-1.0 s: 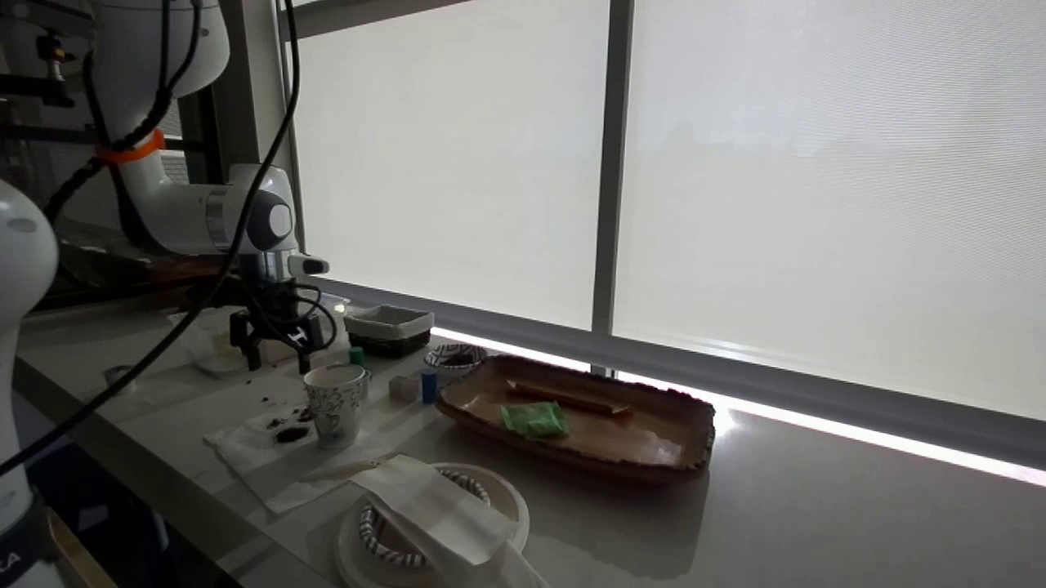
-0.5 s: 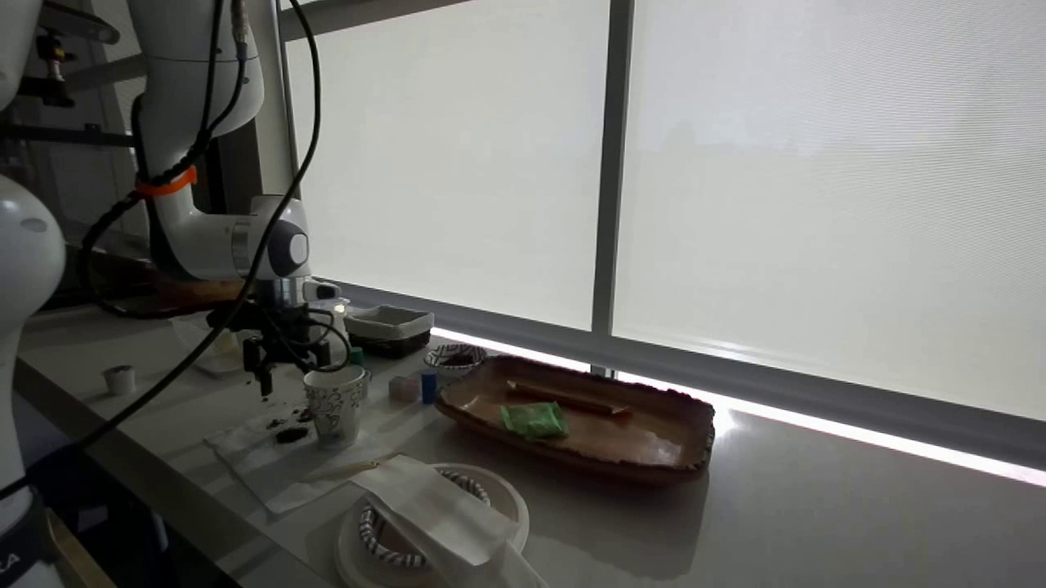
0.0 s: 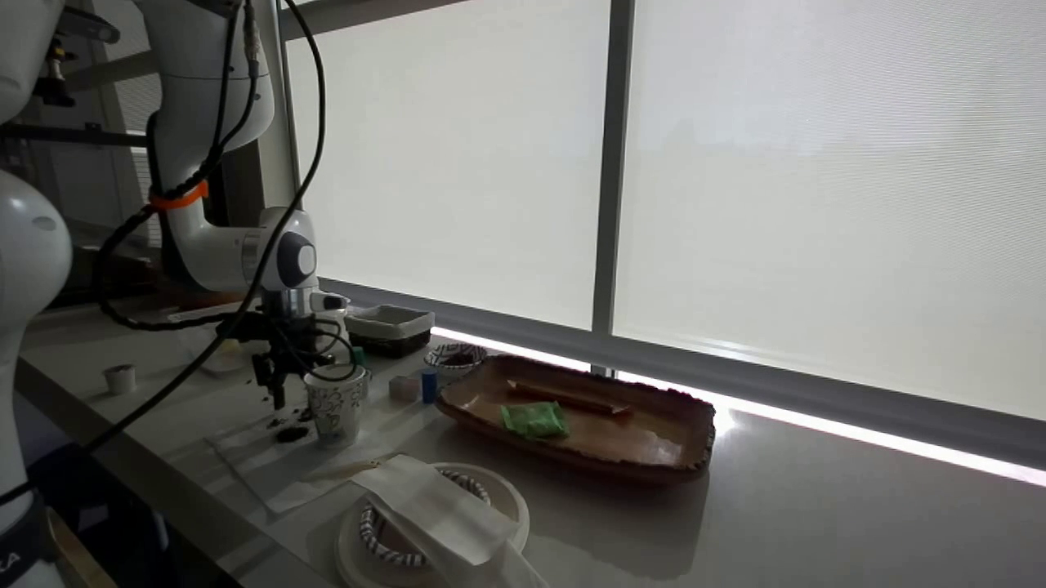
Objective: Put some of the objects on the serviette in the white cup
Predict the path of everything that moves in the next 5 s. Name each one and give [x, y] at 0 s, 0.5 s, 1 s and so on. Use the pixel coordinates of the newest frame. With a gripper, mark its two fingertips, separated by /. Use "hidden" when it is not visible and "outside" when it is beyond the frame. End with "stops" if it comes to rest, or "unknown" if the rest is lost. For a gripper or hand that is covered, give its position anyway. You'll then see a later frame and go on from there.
gripper: [313, 408]/[281, 407] [314, 410]/[286, 409] [312, 409]/[290, 409] [310, 408]/[293, 407] [308, 407]/[297, 407] [306, 407]/[300, 406] [304, 406]/[300, 406] [308, 394]/[306, 394] [313, 395]/[306, 395] [320, 402]/[297, 402] [315, 405]/[301, 405]

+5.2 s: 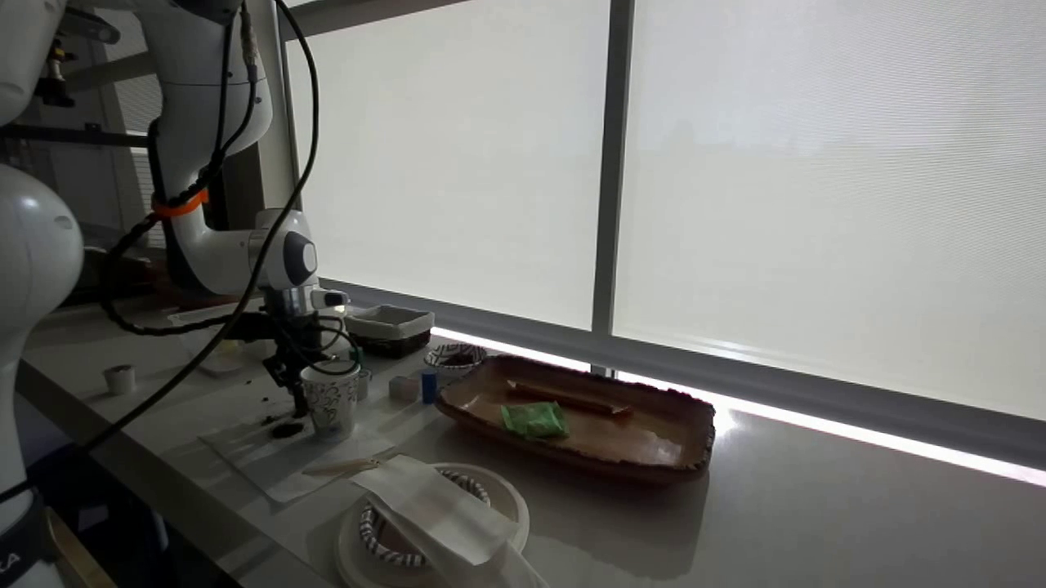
gripper: [314, 405]/[302, 406] [314, 406]/[302, 406] [314, 406]/[303, 406] [311, 406]/[307, 406] [311, 405]/[308, 405] [312, 396]/[310, 396] [315, 364]/[312, 364] [299, 328]/[297, 329] [314, 338]/[312, 339] [340, 345]/[326, 347] [342, 334]/[307, 335]

